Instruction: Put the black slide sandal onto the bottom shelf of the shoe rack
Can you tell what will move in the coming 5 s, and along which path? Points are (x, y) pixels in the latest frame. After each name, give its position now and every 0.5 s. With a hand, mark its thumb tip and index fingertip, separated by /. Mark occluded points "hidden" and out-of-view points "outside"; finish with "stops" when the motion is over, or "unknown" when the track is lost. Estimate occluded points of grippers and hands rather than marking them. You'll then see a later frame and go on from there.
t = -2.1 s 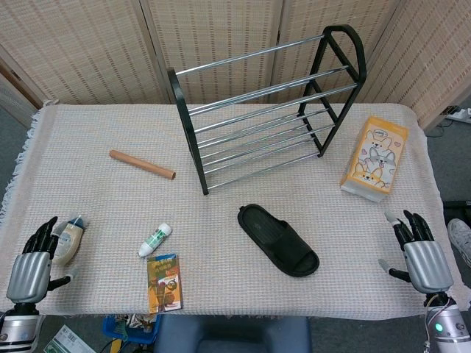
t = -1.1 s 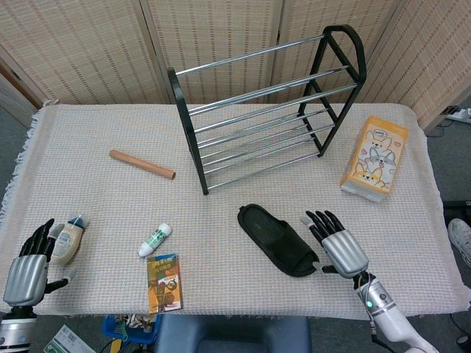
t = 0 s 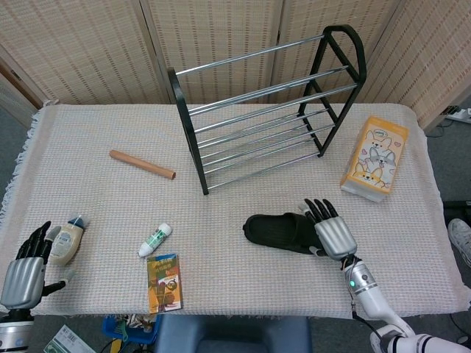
black slide sandal: (288, 233) (296, 227) (298, 225) (292, 227) (280, 231) (275, 235) (276, 233) (278, 223) (280, 218) stops
left robot hand: (74, 271)/(60, 227) (70, 271)/(56, 227) (69, 271)/(54, 228) (68, 271)/(54, 228) (67, 272)/(53, 229) (67, 273)/(53, 229) (64, 276)/(50, 232) (66, 275)/(51, 232) stops
right robot hand: (310, 249)/(300, 205) (318, 241)/(302, 196) (325, 235)/(307, 189) (318, 216)/(306, 172) (287, 218)/(271, 179) (271, 252)/(246, 223) (279, 274)/(248, 254) (299, 258)/(274, 237) (316, 237)/(294, 203) (310, 235)/(295, 196) (306, 232)/(294, 193)

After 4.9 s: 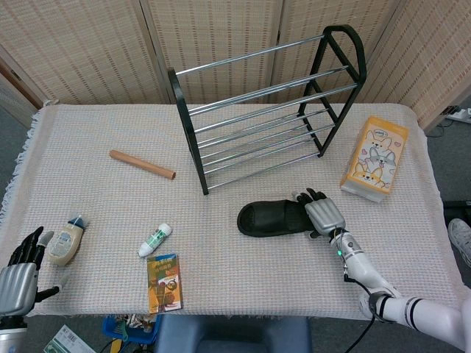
black slide sandal: (280, 218) (280, 218) (278, 216) (274, 205) (283, 180) (273, 163) (263, 150) (254, 155) (254, 155) (252, 155) (245, 155)
left robot hand: (68, 274)/(53, 232) (66, 274)/(52, 232) (65, 274)/(50, 232) (64, 275)/(49, 232) (63, 274)/(49, 232) (58, 277)/(42, 234) (52, 280)/(35, 236) stops
right robot hand: (305, 233)/(294, 193) (306, 228)/(294, 192) (304, 225)/(293, 193) (302, 216)/(293, 185) (308, 198)/(308, 165) (295, 183)/(298, 152) (285, 172)/(291, 143) (274, 175)/(280, 145) (283, 182)/(288, 146) (289, 180)/(292, 147) (282, 185)/(281, 154)

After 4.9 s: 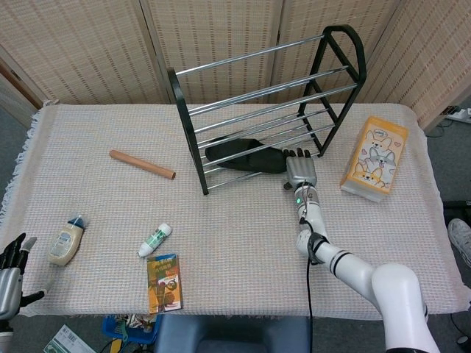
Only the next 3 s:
black slide sandal: (247, 155) (237, 157) (232, 157) stops
left robot hand: (52, 280)/(36, 238) (54, 281)/(38, 238) (56, 281)/(40, 239) (55, 279)/(40, 237) (57, 279)/(41, 237) (64, 275)/(50, 232) (74, 272)/(62, 228)
right robot hand: (283, 182)/(284, 152) (277, 197)/(271, 164) (276, 203)/(268, 171) (272, 200)/(264, 169) (270, 203)/(262, 172) (303, 207)/(296, 173) (359, 232)/(359, 194)

